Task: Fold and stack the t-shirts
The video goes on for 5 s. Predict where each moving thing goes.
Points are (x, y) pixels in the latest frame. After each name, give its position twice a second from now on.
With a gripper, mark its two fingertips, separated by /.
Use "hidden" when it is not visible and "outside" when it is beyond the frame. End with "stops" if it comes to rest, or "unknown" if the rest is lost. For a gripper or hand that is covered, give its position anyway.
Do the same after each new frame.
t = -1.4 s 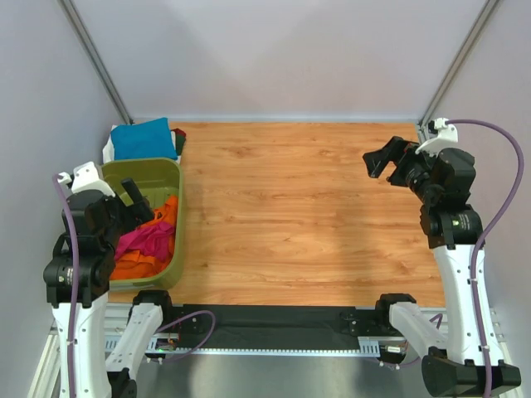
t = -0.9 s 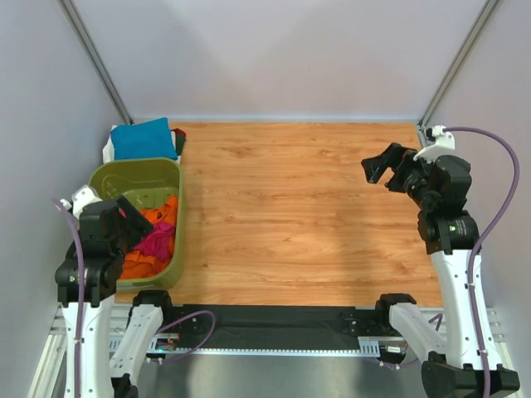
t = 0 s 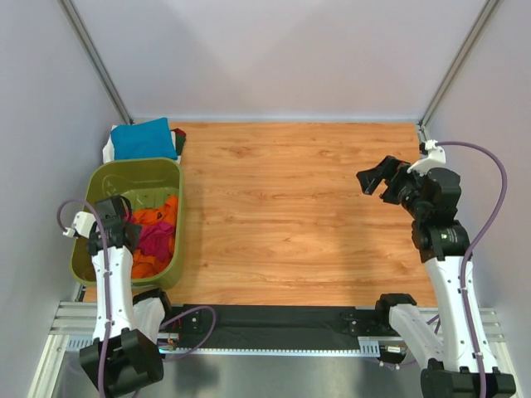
pink t-shirt: (144, 238) (198, 207) (251, 176) (289, 195) (294, 214) (294, 214) (293, 214) (293, 212) (301, 200) (303, 192) (299, 185)
robot's left gripper: (130, 244)/(133, 233) (108, 189)/(108, 189) (198, 91)/(198, 91) (288, 179)/(288, 179) (272, 189)/(298, 196) (238, 213)/(260, 213) (222, 212)/(248, 211) (223, 215)/(248, 217) (255, 215)/(277, 222) (269, 213)/(291, 224) (279, 218)/(279, 218)
robot's right gripper: (358, 173)/(384, 179) (365, 162)/(391, 172) (383, 153)/(410, 170) (395, 170)/(424, 188) (361, 188)/(389, 198) (314, 205)/(336, 205) (285, 227)/(304, 219) (292, 205)/(292, 205) (311, 150)/(311, 150) (312, 135)/(312, 135) (317, 135)/(317, 135)

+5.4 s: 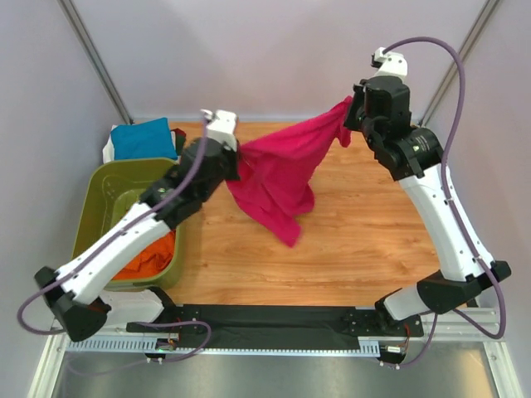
pink t-shirt: (282, 169) (281, 165) (272, 163) (294, 164) (323, 162) (333, 170) (295, 205) (278, 222) stops
green plastic bin: (129, 223) (129, 223) (129, 223) (129, 223) (129, 223) (126, 223) (116, 224) (110, 224) stops
orange t-shirt: (143, 243) (143, 243) (143, 243) (143, 243) (143, 243) (140, 243) (131, 243) (125, 243) stops
robot's left gripper: (240, 156)/(240, 156) (208, 147)/(208, 147) (191, 126)/(191, 126) (197, 127)/(197, 127) (281, 135)/(281, 135) (247, 187)/(247, 187) (208, 227)/(208, 227) (211, 199)/(238, 198) (262, 192)/(285, 198) (272, 187)/(291, 190) (282, 186)/(282, 186)
robot's right gripper: (350, 108)/(350, 108) (364, 106)/(364, 106) (377, 104)/(377, 104) (381, 107)/(381, 107) (442, 80)/(442, 80) (381, 120)/(381, 120) (294, 168)/(294, 168) (280, 166)/(280, 166) stops

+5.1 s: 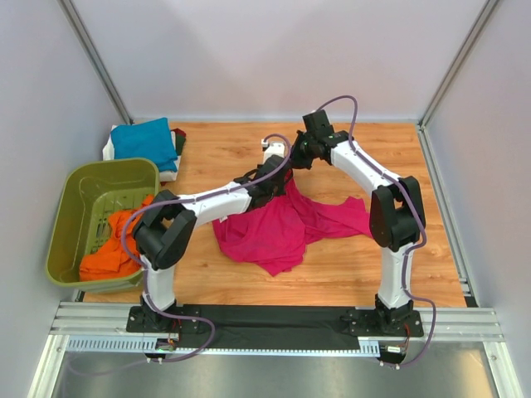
pink t-shirt: (280, 224) (278, 219) (269, 225) (270, 226) (270, 226) (270, 195) (270, 163) (273, 139) (265, 191) (263, 214) (264, 215)
robot's left gripper: (278, 184)/(278, 184) (226, 166)/(226, 166) (204, 173)/(204, 173) (208, 186)/(208, 186) (208, 185)/(208, 185) (207, 186)/(207, 186) (178, 117)/(178, 117) (131, 70)/(131, 70) (178, 159)/(178, 159) (194, 185)/(194, 185) (201, 185)/(201, 185)
robot's right gripper: (284, 165)/(284, 165) (287, 168)/(307, 174) (359, 214)/(382, 230) (366, 196)/(382, 207) (359, 198)/(368, 205) (362, 200)/(362, 200) (389, 121)/(389, 121) (440, 60)/(440, 60) (381, 187)/(381, 187) (357, 196)/(359, 197) (354, 196)/(370, 207)

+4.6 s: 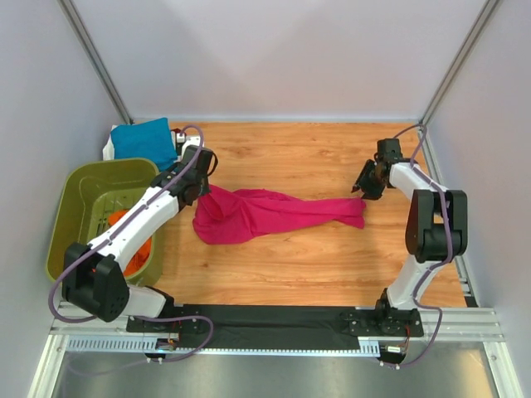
robot's right gripper: (353, 191)/(362, 197) (354, 203)/(368, 214) (351, 208)/(362, 216) (354, 205)/(354, 205) (348, 202)/(352, 205) (342, 200)/(352, 208) (339, 196)/(347, 204) (332, 189)/(340, 196) (325, 184)/(336, 187) (330, 195)/(341, 196) (333, 193)/(335, 193)

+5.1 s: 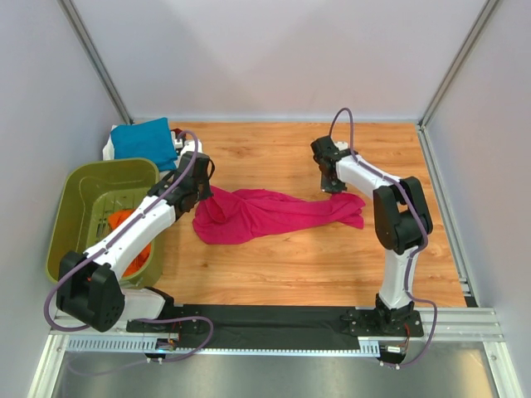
pink t-shirt: (265, 214) (275, 202) (270, 165) (258, 150) (268, 165) (279, 187) (288, 231) (290, 236) stops
robot's left gripper: (202, 189)/(202, 189) (194, 165)/(194, 165) (157, 122)/(157, 122) (113, 86)/(113, 86) (122, 86)/(122, 86) (124, 112)/(124, 112) (236, 172)/(236, 172) (275, 202)/(275, 202) (268, 199)/(277, 203) (227, 193)/(246, 193) (231, 209)/(251, 200)
robot's right gripper: (335, 193)/(335, 193) (362, 160)/(362, 160) (397, 118)/(397, 118) (428, 79)/(428, 79) (467, 93)/(467, 93) (444, 119)/(444, 119) (386, 184)/(386, 184) (375, 200)/(375, 200) (385, 199)/(385, 199) stops

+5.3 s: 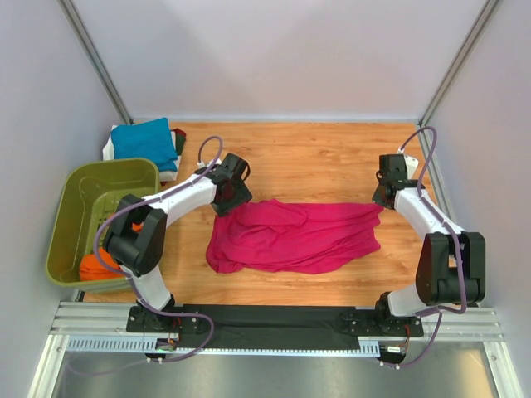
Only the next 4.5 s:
pink t-shirt: (290, 236) (290, 236) (290, 232) (278, 179) (269, 148) (268, 155) (274, 152) (285, 134) (280, 127) (296, 174)
robot's left gripper: (229, 213)/(246, 202) (237, 208)/(240, 206) (225, 187)/(225, 187) (187, 131)/(187, 131) (113, 121)/(113, 121) (136, 113)/(136, 113) (162, 100)/(162, 100) (183, 76)/(183, 76) (171, 79)/(171, 79) (126, 135)/(126, 135)
robot's right gripper: (384, 202)/(384, 202) (383, 203)/(383, 203) (388, 186)/(388, 186) (430, 117)/(430, 117) (462, 93)/(462, 93) (434, 94)/(434, 94) (440, 85)/(440, 85) (429, 78)/(429, 78) (441, 77)/(441, 77) (502, 102)/(502, 102)

